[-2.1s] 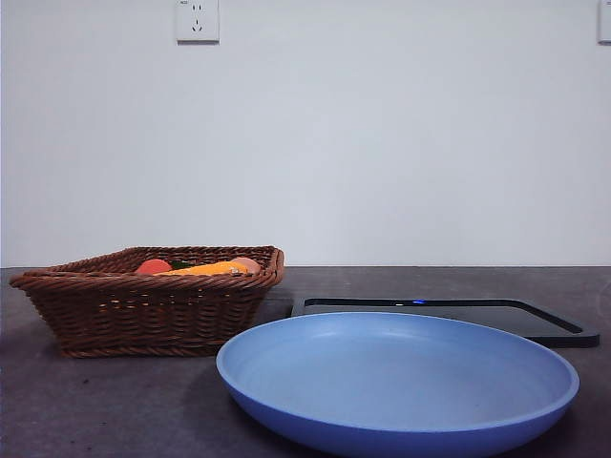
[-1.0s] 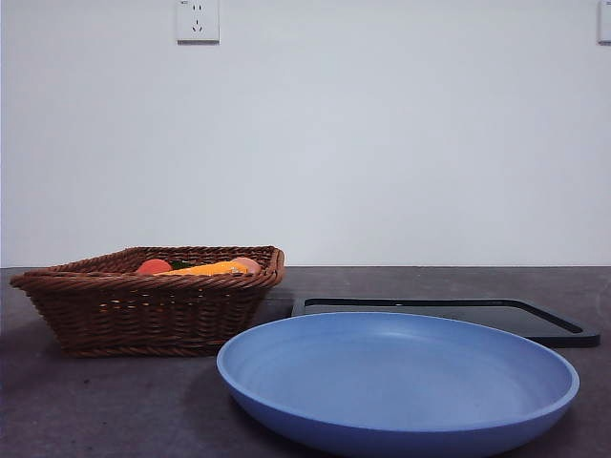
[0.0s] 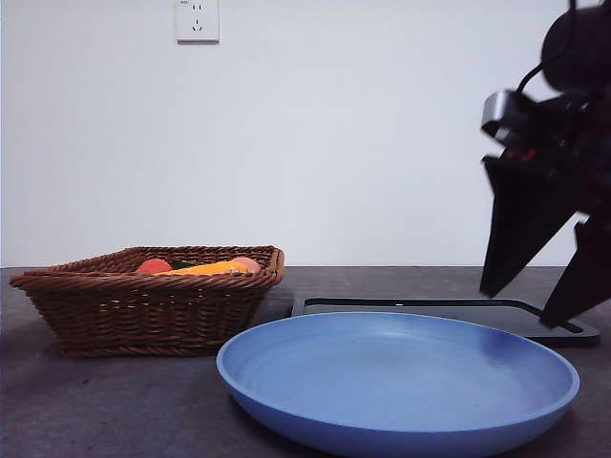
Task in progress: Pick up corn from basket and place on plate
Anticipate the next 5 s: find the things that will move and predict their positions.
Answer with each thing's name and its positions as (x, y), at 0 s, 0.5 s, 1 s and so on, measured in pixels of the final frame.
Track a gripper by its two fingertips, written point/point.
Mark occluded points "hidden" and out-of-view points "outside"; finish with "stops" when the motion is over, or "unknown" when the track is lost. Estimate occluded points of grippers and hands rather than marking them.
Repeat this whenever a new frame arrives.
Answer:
blue plate: (397, 383) (397, 383) (397, 384) (428, 314) (447, 166) (457, 164) (457, 163) (455, 174) (437, 218) (390, 235) (390, 239)
orange corn cob: (195, 282) (195, 282) (195, 282) (195, 282) (195, 282) (195, 282) (194, 281) (202, 239) (260, 112) (337, 170) (339, 215)
left gripper: outside outside outside (0, 59)/(48, 47) (113, 177)/(166, 166) (162, 253)/(208, 254) (170, 294)/(208, 298) (189, 260)/(220, 258) (268, 143)/(303, 118) (343, 202)/(385, 178) (338, 225)/(386, 211)
right gripper: (486, 294)/(545, 323) (499, 359)/(517, 370) (503, 365)/(511, 373) (525, 273)/(534, 282) (546, 145)/(554, 154) (558, 144)/(566, 152) (556, 142)/(564, 151) (552, 152)/(559, 161) (529, 197)/(536, 205) (484, 230)/(492, 237) (484, 231)/(492, 238)

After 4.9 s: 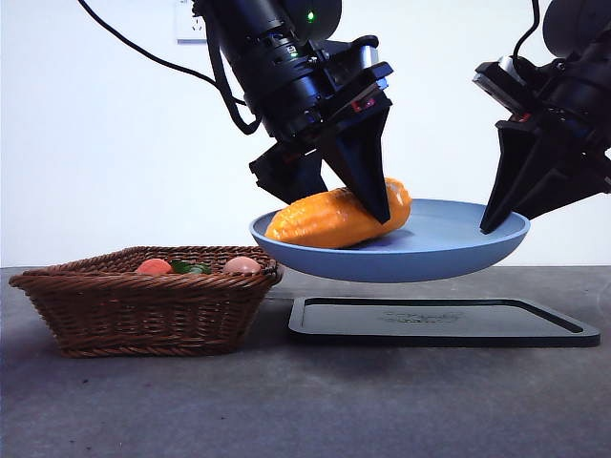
blue plate: (390, 239) (390, 237) (419, 239) (425, 283) (424, 301) stops
orange corn cob: (339, 216) (341, 212) (374, 218) (388, 265) (389, 283) stops
left gripper: (338, 234)/(385, 222) (337, 191)/(389, 168) (315, 93)/(365, 56) (295, 38)/(344, 7) (290, 28)/(339, 0) (289, 28)/(338, 0) (286, 28)/(334, 0) (300, 9)/(348, 0) outside outside outside
right gripper: (484, 231)/(492, 238) (485, 231)/(492, 238) (508, 235)/(515, 241) (507, 280)/(514, 285) (496, 295)/(516, 304) (510, 221)/(540, 238) (539, 61)/(571, 88) (577, 47)/(609, 69) (560, 42)/(607, 54) (531, 27)/(581, 10) (508, 2)/(557, 0)

